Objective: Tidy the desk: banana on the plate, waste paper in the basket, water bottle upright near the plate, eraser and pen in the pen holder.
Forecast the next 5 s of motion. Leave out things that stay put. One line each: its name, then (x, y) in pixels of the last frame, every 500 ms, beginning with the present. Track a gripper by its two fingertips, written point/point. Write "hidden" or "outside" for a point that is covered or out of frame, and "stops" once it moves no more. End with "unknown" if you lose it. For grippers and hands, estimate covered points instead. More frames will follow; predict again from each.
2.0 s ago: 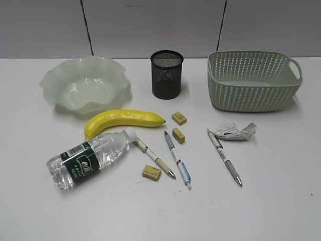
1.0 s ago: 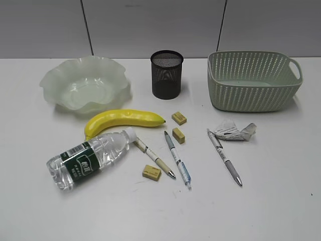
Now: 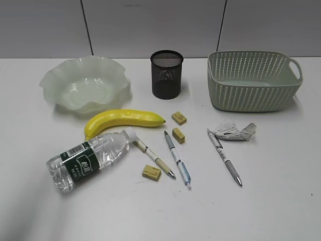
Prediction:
yellow banana: (123, 119) (123, 119) (123, 119) (123, 119) (123, 119) (121, 118) (120, 96) (102, 54) (73, 53) (76, 67) (81, 77)
pale green wavy plate: (84, 83) (84, 83) (84, 83) (84, 83) (84, 83) (84, 83) (84, 83) (84, 83) (84, 84) (81, 80) (79, 77)
robot's left gripper: outside (71, 28)/(88, 36) (123, 67)/(133, 81) (145, 89)/(150, 106) (147, 106)/(151, 123) (148, 112)/(151, 125) (152, 92)/(154, 103) (139, 41)/(142, 55) (99, 30)/(105, 41) (102, 58)/(107, 68) (102, 52)/(109, 64)

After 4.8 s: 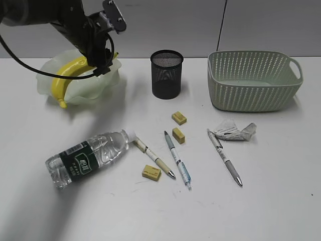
yellow banana: (79, 70) (84, 85) stops
robot's left gripper: (104, 55)/(109, 65) (98, 37)/(106, 50) outside outside outside outside stops
robot's right gripper: outside outside outside outside outside outside outside outside (269, 106)/(287, 90) (241, 126)/(257, 114) (234, 132)/(250, 120)

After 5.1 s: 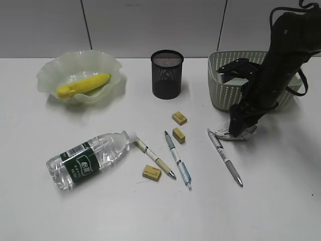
crumpled waste paper: (235, 132) (235, 132) (236, 134) (237, 119) (240, 80) (242, 47) (240, 78) (240, 88) stops
robot's right gripper: (234, 133)/(250, 121) (231, 138)/(246, 125) (239, 137)/(240, 136) (242, 123)/(242, 123) (251, 94)/(251, 94) (246, 50)/(246, 50) (238, 68)/(252, 59) (255, 68)/(281, 59) (320, 94)/outside outside outside

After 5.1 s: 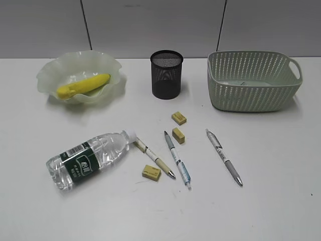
water bottle with green label: (90, 159) (90, 159) (90, 159) (90, 159) (90, 159) (90, 159) (90, 159) (88, 158) (87, 142) (69, 104) (30, 103)
robot's left gripper: outside outside outside outside (75, 109)/(95, 120) (99, 127)/(116, 143) (96, 140)/(111, 156) (93, 148)/(106, 161) (97, 138)/(112, 149) (78, 86)/(98, 97) (31, 88)/(57, 94)

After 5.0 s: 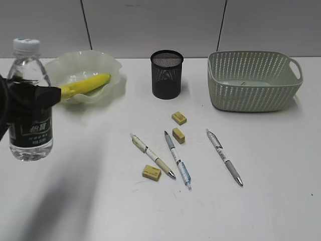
water bottle with green label: (30, 103) (45, 96) (76, 121) (80, 118) (81, 117) (79, 119) stops
robot's left gripper: (31, 88)/(57, 94) (37, 83)/(63, 86) (74, 106)/(95, 111) (81, 102)/(102, 107) (77, 97)/(103, 103) (52, 81)/(82, 88) (16, 92)/(47, 100) outside outside stops
robot's right gripper: outside outside outside outside outside outside outside outside outside outside (313, 126)/outside

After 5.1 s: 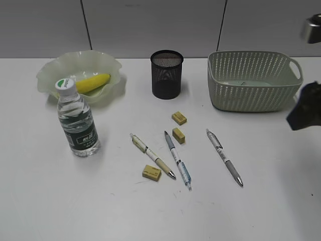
white pen with grey grip: (224, 157) (224, 157) (224, 157) (228, 159) (219, 81) (203, 5) (186, 8) (171, 25) (168, 47) (171, 64) (172, 67)
robot's right gripper: (297, 122)/outside (218, 130)/(239, 122) (217, 154)/(231, 149) (226, 160)/(230, 158) (219, 92)/(223, 91) outside (183, 11)/(187, 10) (169, 26)/(173, 25) (161, 42)/(170, 39) (161, 40)/(178, 33) (200, 36)/(222, 28)

